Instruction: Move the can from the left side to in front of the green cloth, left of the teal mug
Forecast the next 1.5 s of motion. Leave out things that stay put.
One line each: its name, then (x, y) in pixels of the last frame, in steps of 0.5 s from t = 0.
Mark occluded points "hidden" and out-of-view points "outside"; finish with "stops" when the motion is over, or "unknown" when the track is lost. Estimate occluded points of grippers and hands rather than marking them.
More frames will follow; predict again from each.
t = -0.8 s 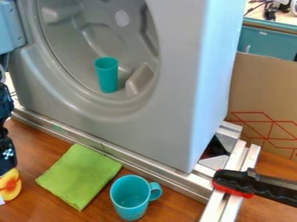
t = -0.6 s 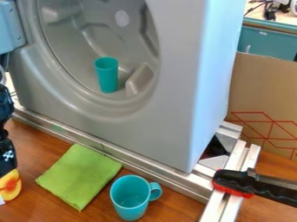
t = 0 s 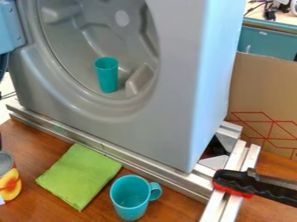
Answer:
peach can: (5, 178) (8, 180) (25, 192) (42, 203)

